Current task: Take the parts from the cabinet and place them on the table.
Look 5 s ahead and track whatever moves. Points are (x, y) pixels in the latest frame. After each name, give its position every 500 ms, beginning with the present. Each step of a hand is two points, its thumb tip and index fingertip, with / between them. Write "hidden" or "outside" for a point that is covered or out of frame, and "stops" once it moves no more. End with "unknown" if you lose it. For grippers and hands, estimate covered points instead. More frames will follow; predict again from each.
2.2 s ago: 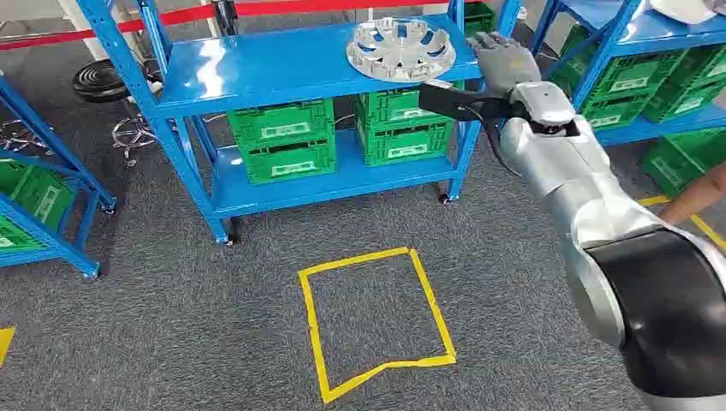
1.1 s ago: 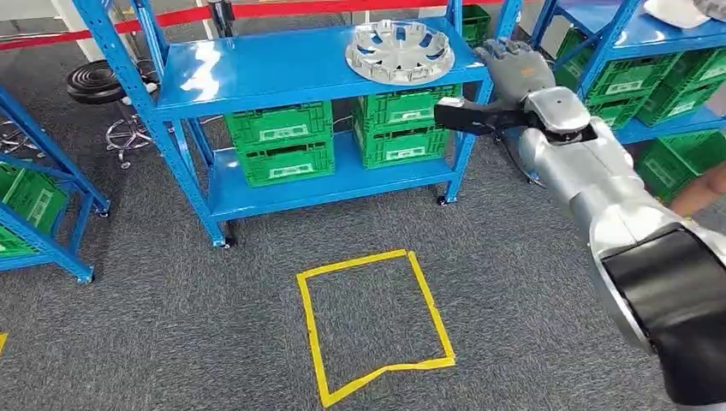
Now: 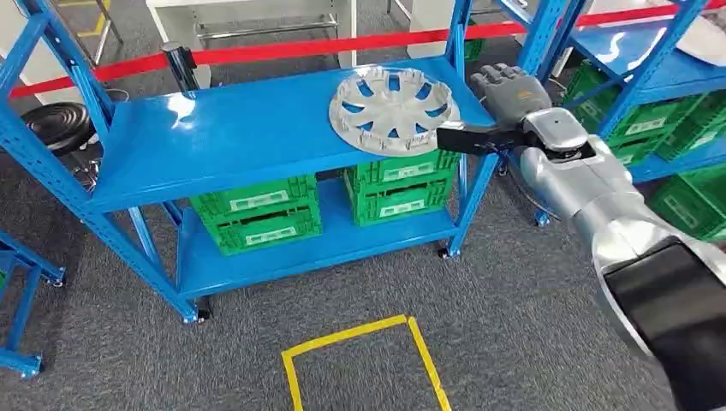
silver hubcap: (394, 110) (379, 150) (393, 165) (397, 175) (397, 182) (398, 191) (419, 198) stops
right robot hand: (481, 102)/(473, 77) (383, 127)/(373, 100) (375, 177)/(364, 149) (391, 214)/(381, 188) (409, 232)/(401, 208) (418, 245)/(410, 221) (417, 253)/(410, 229) (402, 233)/(392, 201) (401, 240)/(389, 209) (411, 252)/(400, 228) (414, 255)/(406, 233)

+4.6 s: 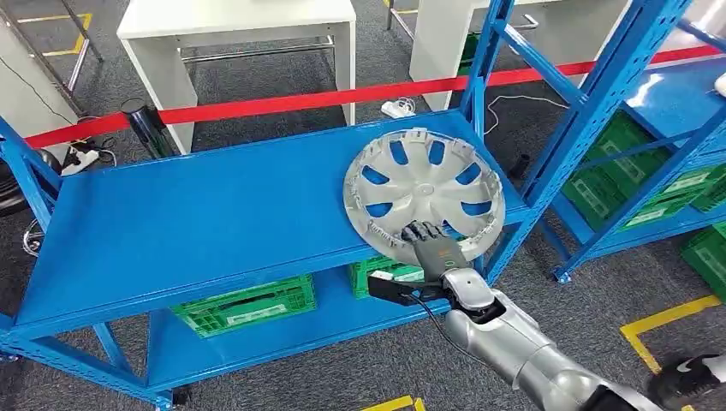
silver hubcap: (424, 198) (423, 200) (422, 202) (412, 179) (385, 141) (363, 121) (371, 122) (380, 123) (372, 132) (383, 127) (374, 129)
right robot hand: (413, 254)/(403, 232) (415, 255)/(407, 233) (417, 256)/(412, 234) (417, 213)/(413, 191) (416, 117)/(408, 93) (411, 40)/(399, 17) (406, 48)/(394, 25) (402, 57)/(388, 33) (395, 66)/(382, 43) (396, 64)/(383, 41) (391, 58)/(377, 35)

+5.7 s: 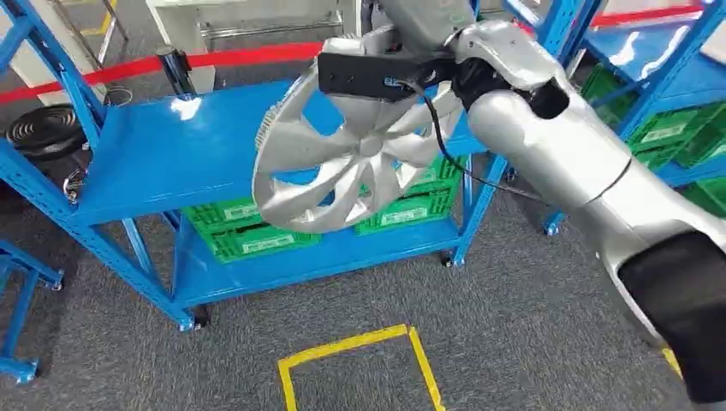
silver hubcap: (361, 131) (356, 127) (365, 136) (347, 131) (375, 136) (393, 133) (410, 143) (407, 140) (399, 143) stops
right robot hand: (383, 50)/(368, 27) (370, 61)/(354, 40) (369, 66)/(355, 43) (370, 64)/(356, 41) (383, 70)/(370, 49) (421, 79)/(410, 59) (425, 84)/(415, 62) (421, 84)/(411, 62) (414, 88)/(403, 66) (412, 92)/(401, 71) (421, 93)/(410, 72)

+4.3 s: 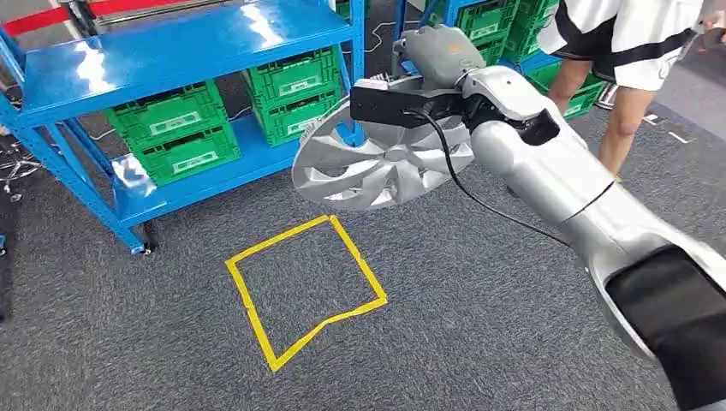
silver hubcap: (389, 143) (394, 146) (399, 148) (410, 156) (404, 170) (393, 178) (391, 181) (375, 164) (369, 125) (388, 108) (402, 119)
right robot hand: (408, 92)/(397, 70) (418, 93)/(406, 71) (427, 94)/(416, 72) (430, 103)/(418, 82) (427, 124)/(417, 104) (415, 135)/(405, 116) (408, 138)/(397, 118) (392, 112)/(380, 92) (390, 64)/(378, 42) (405, 33)/(393, 12) (416, 57)/(405, 35)

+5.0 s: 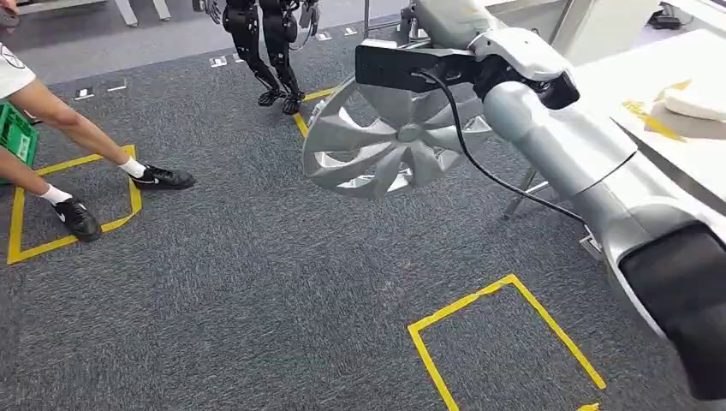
silver hubcap: (402, 119) (388, 134) (387, 138) (391, 139) (412, 137) (432, 140) (435, 133) (429, 127) (422, 118) (419, 104) (430, 104)
white curved mirror cover: (699, 102) (643, 75) (585, 59) (539, 47) hidden (413, 25) (382, 25) (342, 27) (312, 28) (318, 27) (295, 39)
right robot hand: (416, 57)/(405, 35) (415, 67)/(404, 44) (416, 74)/(405, 52) (418, 80)/(407, 58) (432, 86)/(421, 65) (456, 77)/(447, 55) (455, 76)/(446, 54) (449, 70)/(440, 49) (446, 58)/(436, 37) (451, 28)/(440, 6) (454, 28)/(444, 7)

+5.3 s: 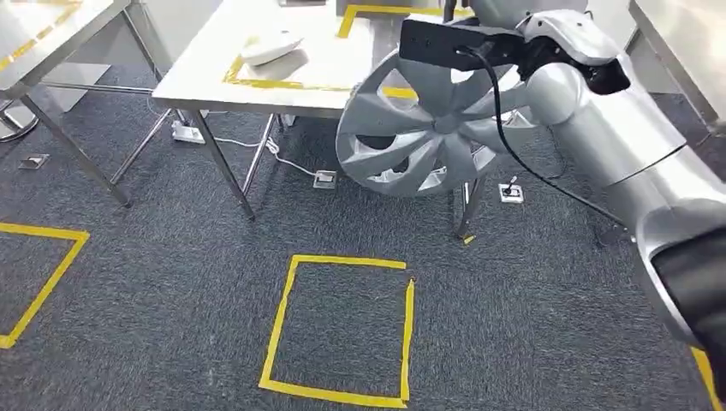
silver hubcap: (440, 110) (422, 129) (426, 129) (427, 132) (423, 142) (382, 184) (351, 224) (348, 222) (335, 210) (320, 186) (324, 166)
white curved mirror cover: (272, 48) (288, 74) (265, 113) (255, 139) (264, 147) (277, 144) (275, 143) (270, 141) (261, 132) (252, 117) (261, 104)
right robot hand: (458, 35)/(448, 15) (450, 77)/(440, 57) (445, 63)/(435, 43) (445, 52)/(435, 31) (450, 45)/(443, 22) (447, 42)/(443, 15) (446, 40)/(443, 15) (454, 23)/(454, 2) outside outside outside

